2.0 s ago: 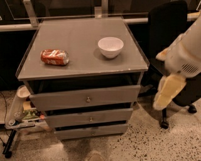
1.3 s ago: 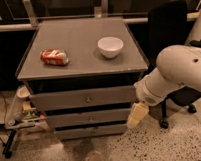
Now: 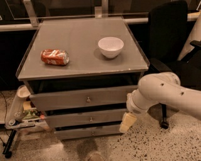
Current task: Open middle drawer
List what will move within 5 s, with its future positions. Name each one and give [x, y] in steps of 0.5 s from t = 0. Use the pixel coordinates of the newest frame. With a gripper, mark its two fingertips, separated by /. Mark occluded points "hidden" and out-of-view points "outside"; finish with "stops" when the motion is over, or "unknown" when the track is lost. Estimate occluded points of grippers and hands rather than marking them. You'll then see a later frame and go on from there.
gray drawer with knob: [89, 115] [89, 115] [89, 115] [89, 115] [89, 115] [89, 115] [89, 115] [89, 115] [89, 115] [89, 119] [90, 121]
robot gripper: [122, 131]/[128, 95] [120, 132]/[126, 98] [117, 134]/[124, 102] [112, 137]/[120, 106] [109, 137]/[117, 108] [107, 136]/[115, 109] [107, 135]/[114, 109] [107, 133]/[113, 110] [106, 134]/[113, 111] [106, 140]/[112, 115] [108, 146]/[113, 118]

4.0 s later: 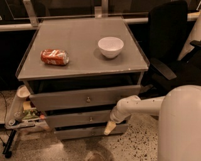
gray drawer with knob: [89, 115] [89, 119] [90, 121] [90, 121] stops
robot gripper: [106, 134]/[113, 111] [106, 140]/[112, 115] [108, 146]/[113, 118] [110, 150]/[114, 121] [109, 148]/[113, 119] [107, 146]/[111, 118] [106, 143]/[111, 116] [106, 141]/[110, 115] [106, 145]/[110, 118] [107, 148]/[110, 121] [107, 149]/[110, 121]

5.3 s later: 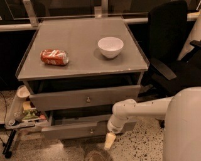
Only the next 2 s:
gray drawer with knob: [90, 123] [90, 125] [90, 128] [90, 130] [90, 132]
robot gripper: [107, 149]/[110, 122] [109, 155]/[110, 125] [111, 159]/[111, 128] [114, 160]/[111, 131] [117, 160]/[111, 134]

